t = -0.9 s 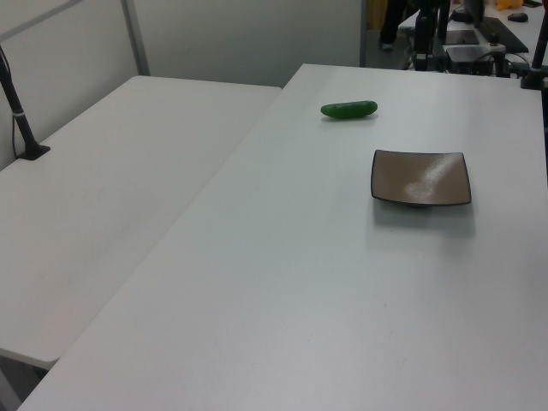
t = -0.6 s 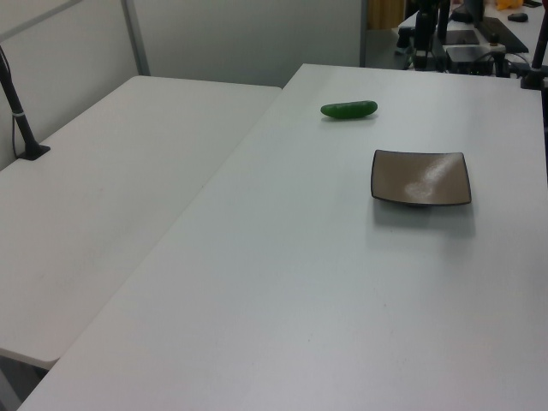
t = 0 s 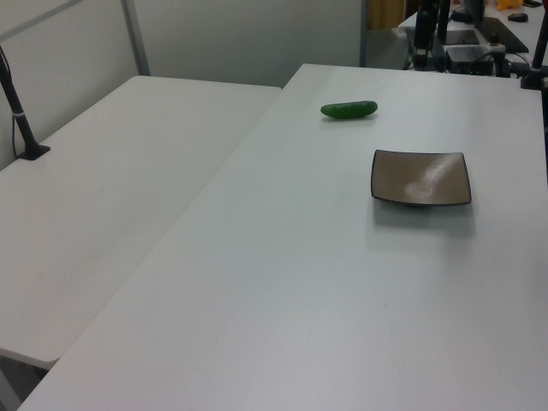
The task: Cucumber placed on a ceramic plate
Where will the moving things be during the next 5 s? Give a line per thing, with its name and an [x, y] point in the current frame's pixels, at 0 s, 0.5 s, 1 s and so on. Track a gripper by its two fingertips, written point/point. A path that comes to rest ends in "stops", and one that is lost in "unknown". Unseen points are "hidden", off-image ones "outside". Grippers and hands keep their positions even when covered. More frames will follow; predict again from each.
green cucumber: [349, 110] [349, 110] [349, 110] [349, 110] [349, 110] [349, 110] [349, 110] [349, 110] [349, 110] [348, 100] [361, 67]
gripper: [428, 51]/[421, 67] [427, 52]/[422, 68] [417, 48]/[420, 63] [381, 37]/[377, 53] [362, 49]/[353, 66] [352, 75]/[342, 91] [354, 89]/[344, 106] [356, 102]/[345, 119] [352, 108]/[346, 118] [349, 99]/[343, 107] [358, 63]/[353, 71]

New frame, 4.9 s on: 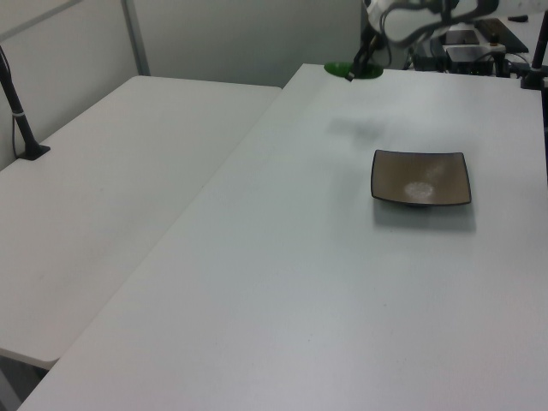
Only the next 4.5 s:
green cucumber: [354, 70] [384, 57] [413, 55] [429, 98] [423, 142] [423, 165] [424, 178] stops
gripper: [355, 70]/[350, 78] [381, 53]/[378, 61] [412, 57]/[412, 64] [431, 103]/[432, 110] [419, 146]/[420, 155] [422, 169]/[423, 179] [422, 163]/[422, 178] [418, 111]/[419, 127] [442, 40]/[435, 51] [421, 36]/[410, 48]

